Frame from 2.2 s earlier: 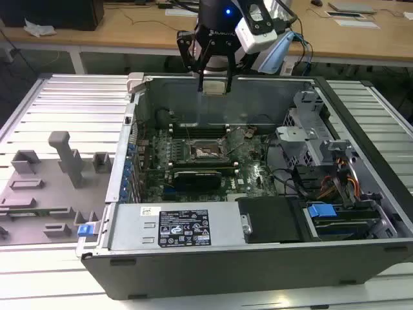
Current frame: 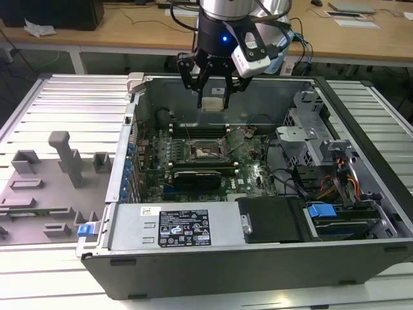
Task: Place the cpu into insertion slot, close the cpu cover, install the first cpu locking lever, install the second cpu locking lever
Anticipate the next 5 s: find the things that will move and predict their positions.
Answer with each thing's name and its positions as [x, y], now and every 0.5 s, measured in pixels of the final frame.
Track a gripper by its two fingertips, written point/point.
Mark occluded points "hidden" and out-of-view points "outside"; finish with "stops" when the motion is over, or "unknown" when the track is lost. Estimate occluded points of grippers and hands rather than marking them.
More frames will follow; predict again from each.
silver square CPU: [212, 105] [212, 109] [212, 114] [212, 117] [212, 119] [212, 122] stops
gripper: [223, 107]/[202, 106] [223, 112]/[201, 111] [222, 118]/[201, 117] [222, 119]/[201, 119] [222, 123]/[201, 122] [222, 125]/[202, 124] [223, 126]/[203, 123] [224, 127]/[204, 123] stops

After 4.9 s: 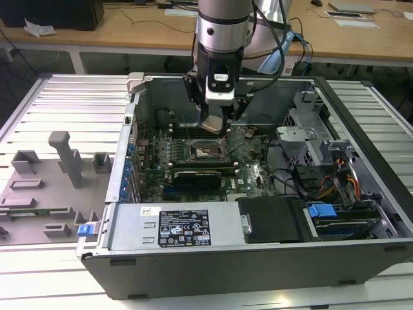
silver square CPU: [212, 125] [212, 125] [212, 126] [212, 127] [213, 128] [213, 129] [214, 130] [214, 132] [213, 135] [212, 137] [212, 139]
gripper: [224, 130]/[206, 122] [224, 131]/[208, 122] [224, 133]/[209, 122] [223, 133]/[210, 122] [223, 135]/[212, 123] [222, 136]/[213, 123] [221, 139]/[214, 125] [219, 143]/[215, 129] [218, 145]/[215, 131] [217, 148]/[215, 134] [216, 149]/[214, 135]

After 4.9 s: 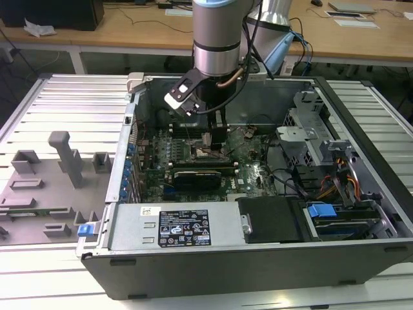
silver square CPU: [212, 139] [212, 140] [211, 140] [210, 141] [209, 141] [208, 142] [207, 143] [207, 144] stops
gripper: [216, 149]/[214, 135] [217, 150]/[214, 136] [217, 150]/[214, 136] [216, 150]/[214, 136] [215, 150]/[212, 136] [212, 151]/[210, 137] [210, 151]/[208, 137] [209, 152]/[207, 139] [209, 154]/[207, 141] stops

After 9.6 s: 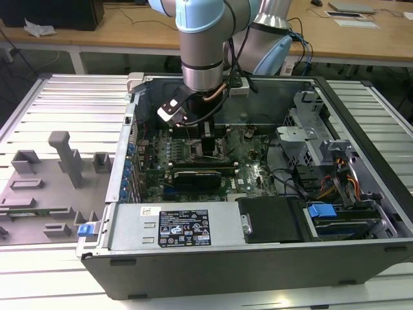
gripper: [208, 158]/[207, 144] [208, 157]/[207, 145] [208, 156]/[207, 144] [208, 156]/[207, 144] [208, 156]/[207, 144] [208, 157]/[207, 142] [208, 155]/[207, 141] [208, 155]/[207, 140] [208, 153]/[207, 143] [208, 151]/[207, 145] [208, 148]/[208, 148]

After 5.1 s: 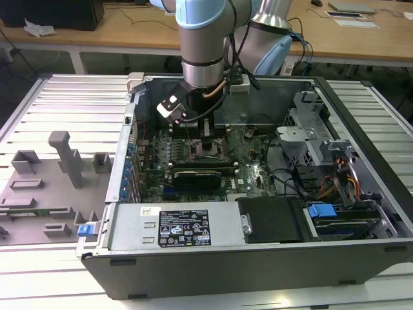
gripper: [208, 148]/[208, 148] [208, 145]/[208, 145] [209, 137]/[209, 137] [206, 137]/[206, 137] [206, 137]/[206, 137] [208, 135]/[208, 135] [208, 134]/[208, 134] [208, 134]/[208, 134] [208, 134]/[208, 133] [208, 132]/[208, 132] [208, 128]/[208, 128]

